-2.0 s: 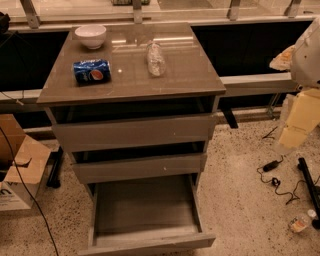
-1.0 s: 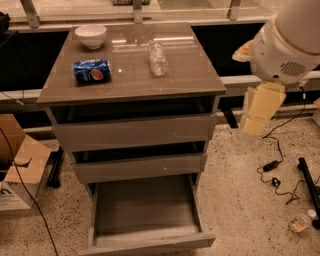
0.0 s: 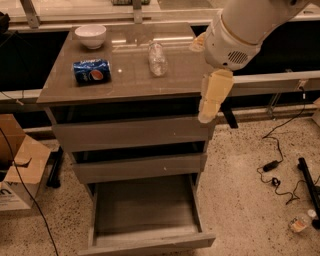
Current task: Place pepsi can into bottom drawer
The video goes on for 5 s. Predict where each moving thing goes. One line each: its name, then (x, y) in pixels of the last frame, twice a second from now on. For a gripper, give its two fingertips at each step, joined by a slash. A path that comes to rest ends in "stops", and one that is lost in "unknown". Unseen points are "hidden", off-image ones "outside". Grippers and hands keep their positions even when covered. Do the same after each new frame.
blue pepsi can: (92, 72) (92, 72) (92, 72) (92, 72) (92, 72) (92, 72) (92, 72) (92, 72) (92, 72) (89, 73) (82, 76)
robot gripper: (204, 120)/(190, 48) (186, 111)/(174, 40) (166, 100)/(153, 36) (145, 92)/(131, 36) (123, 89)/(109, 39) (119, 90)/(105, 39) (111, 90)/(98, 41) (107, 92)/(95, 46) (103, 95)/(94, 52) (100, 94)/(92, 60) (94, 88)/(90, 65)

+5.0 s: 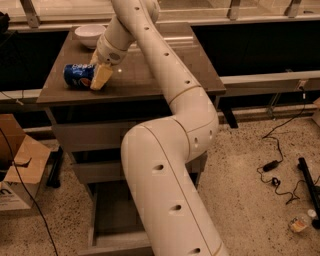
blue pepsi can: (82, 76) (81, 75) (82, 71) (85, 65) (91, 61) (98, 57) (107, 88) (117, 132) (124, 156) (129, 164) (137, 177)
robot gripper: (94, 88)/(90, 65) (93, 86)/(89, 64) (95, 81)/(90, 59) (99, 77)/(94, 54) (106, 76)/(102, 49) (112, 75)/(109, 45) (119, 106)/(120, 75) (127, 149)/(129, 121) (133, 172)/(135, 146) (137, 179)/(140, 156) (143, 191)/(147, 169)

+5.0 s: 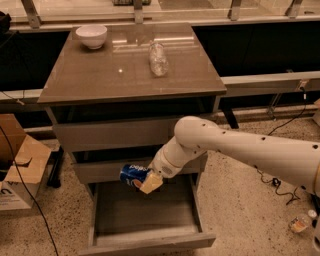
blue pepsi can: (137, 177) (140, 185) (144, 194) (148, 203) (146, 204) (148, 207) (154, 213) (159, 216) (163, 219) (164, 221) (167, 227)
robot gripper: (143, 191)/(147, 169) (146, 199)/(150, 178) (150, 207)/(154, 187) (153, 215)/(157, 197) (151, 216)/(155, 199) (152, 218)/(156, 201) (157, 223)/(162, 207) (162, 226)/(166, 211) (165, 229)/(170, 214) (164, 229)/(169, 213) (161, 231)/(168, 210)

